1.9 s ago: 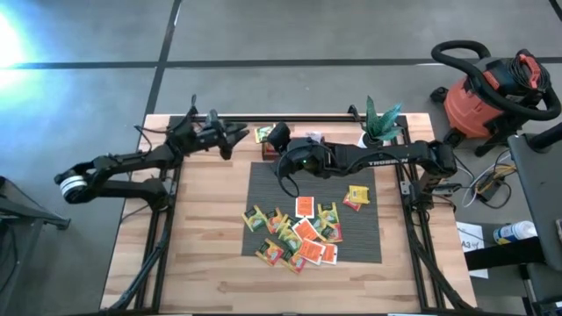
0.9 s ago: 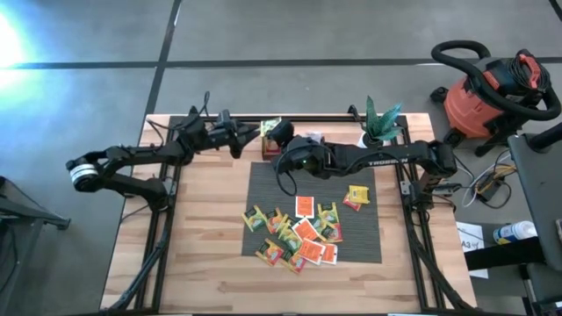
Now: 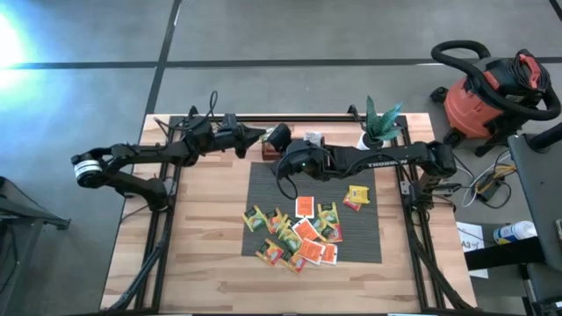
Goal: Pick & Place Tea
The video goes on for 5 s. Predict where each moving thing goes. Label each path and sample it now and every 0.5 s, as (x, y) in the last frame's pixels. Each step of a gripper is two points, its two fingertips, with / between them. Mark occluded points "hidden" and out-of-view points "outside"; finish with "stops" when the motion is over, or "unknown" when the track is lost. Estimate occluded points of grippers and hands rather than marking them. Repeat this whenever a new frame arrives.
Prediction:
green and yellow tea bag: (269, 134) (268, 132) (266, 151) (264, 195) (262, 184) (261, 178) (263, 180) (263, 167) (257, 132) (251, 104) (248, 108)
robot's left gripper: (266, 132)/(266, 131) (265, 130)/(265, 130) (264, 137)/(264, 137) (266, 184)/(266, 184) (264, 170)/(264, 170) (266, 170)/(266, 170) (268, 170)/(268, 170) (262, 168)/(263, 171) (236, 143)/(240, 147) (223, 129)/(223, 131) (247, 127)/(249, 130)
robot's right gripper: (272, 136)/(272, 136) (272, 139)/(271, 138) (280, 149)/(281, 141) (283, 165)/(285, 160) (274, 174)/(275, 170) (272, 176)/(272, 171) (272, 176)/(272, 175) (274, 178)/(275, 177) (264, 145)/(264, 144) (256, 111)/(256, 111) (253, 115)/(253, 115)

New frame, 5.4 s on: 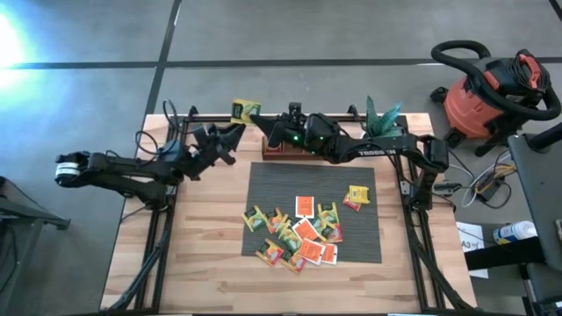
green and yellow tea bag: (246, 111) (247, 126) (248, 140) (249, 154) (258, 159) (268, 164) (274, 166) (275, 163) (280, 156) (287, 147) (290, 141)
robot's left gripper: (243, 121)/(245, 124) (243, 118)/(244, 120) (246, 122)/(246, 122) (246, 155)/(246, 155) (259, 168)/(259, 168) (269, 169)/(269, 169) (271, 168)/(271, 168) (269, 164)/(269, 168) (250, 162)/(252, 166) stops
robot's right gripper: (253, 116)/(253, 116) (251, 121)/(251, 121) (249, 129)/(251, 127) (261, 155)/(264, 148) (271, 162)/(272, 155) (275, 168)/(275, 160) (275, 166)/(276, 162) (276, 161)/(276, 161) (285, 145)/(285, 145) (293, 141)/(293, 141) (292, 139)/(292, 139)

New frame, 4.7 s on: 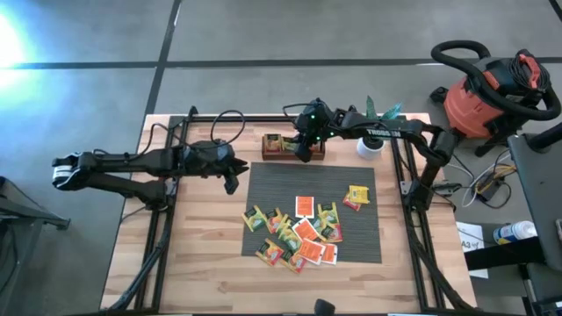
robot's left gripper: (247, 164)/(249, 168) (247, 163)/(248, 167) (246, 162)/(248, 165) (246, 162)/(248, 165) (242, 169)/(244, 173) (234, 198)/(236, 201) (237, 212)/(239, 214) (238, 219)/(240, 221) (247, 226)/(249, 228) (248, 223)/(249, 226) (245, 229)/(247, 232)
robot's right gripper: (292, 141)/(292, 141) (295, 137)/(295, 137) (296, 139)/(296, 139) (298, 140)/(299, 137) (294, 135)/(296, 130) (290, 165)/(290, 161) (279, 188)/(280, 184) (268, 204)/(270, 200) (275, 218)/(276, 215) (330, 204)/(332, 200) (294, 205)/(297, 203)

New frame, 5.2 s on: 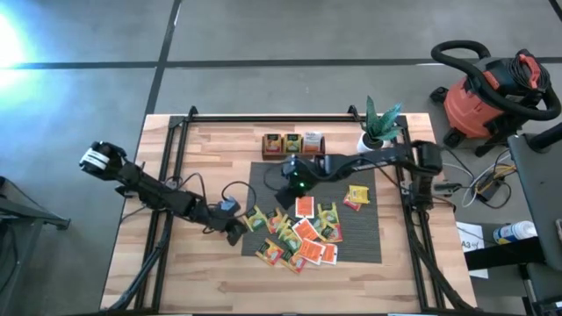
green and yellow tea bag: (255, 218) (256, 218) (257, 218) (257, 216) (258, 217) (258, 216) (259, 216) (261, 215) (263, 205) (263, 180) (276, 151)
robot's left gripper: (246, 227)/(248, 230) (250, 221)/(252, 223) (251, 221)/(253, 223) (253, 212)/(256, 213) (256, 215)/(259, 217) (250, 223)/(253, 225) (252, 221)/(255, 223) (253, 219)/(255, 221) (254, 219)/(256, 221) (257, 216)/(259, 218) (248, 192)/(250, 194)
robot's right gripper: (279, 202)/(282, 199) (267, 208)/(269, 205) (264, 216)/(266, 212) (260, 219)/(262, 215) (261, 208)/(264, 204) (262, 208)/(265, 204) (261, 208)/(263, 203) (264, 209)/(267, 205) (263, 212)/(264, 209) (261, 192)/(261, 192) (280, 134)/(280, 134)

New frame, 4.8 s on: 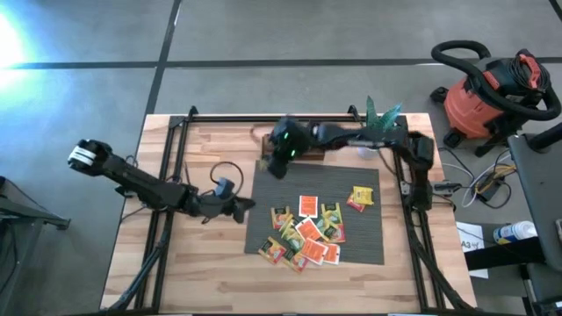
green and yellow tea bag: (267, 161) (291, 138) (293, 139) (294, 142) stops
robot's left gripper: (253, 200)/(255, 202) (246, 188)/(248, 189) (245, 185)/(247, 186) (244, 184)/(247, 185) (245, 186)/(247, 187) (245, 188)/(248, 190) stops
robot's right gripper: (269, 157)/(269, 157) (291, 137)/(291, 137) (294, 137)/(294, 137) (294, 145)/(295, 143) (299, 148)/(301, 143) (329, 180)/(331, 175) (362, 197)/(366, 192) (362, 201)/(367, 194) (368, 204)/(371, 194) (368, 202)/(372, 192) (362, 195)/(363, 194)

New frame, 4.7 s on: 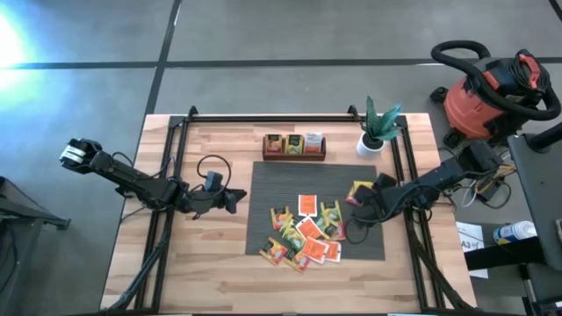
green and yellow tea bag: (363, 190) (351, 185) (338, 189) (325, 199) (319, 202) (319, 202) (318, 204) (312, 207) stops
red tea bag: (356, 197) (351, 198) (349, 199) (349, 199) (349, 199) (349, 199) (347, 200) (342, 202) (340, 200) stops
robot's left gripper: (244, 191)/(247, 193) (244, 190)/(247, 191) (244, 190)/(247, 191) (244, 190)/(247, 191) (252, 195)/(254, 196) (259, 201)/(261, 202) (265, 201)/(267, 203) (283, 190)/(285, 191) (298, 206)/(300, 208) (306, 214)/(308, 216) (304, 214)/(306, 216)
robot's right gripper: (367, 199)/(372, 192) (357, 195)/(357, 194) (332, 182)/(332, 182) (328, 197)/(328, 197) (321, 211)/(325, 207) (327, 204)/(333, 199) (326, 202)/(332, 198) (319, 206)/(325, 202) (319, 207)/(325, 203) (319, 210)/(324, 206) (312, 209)/(318, 205)

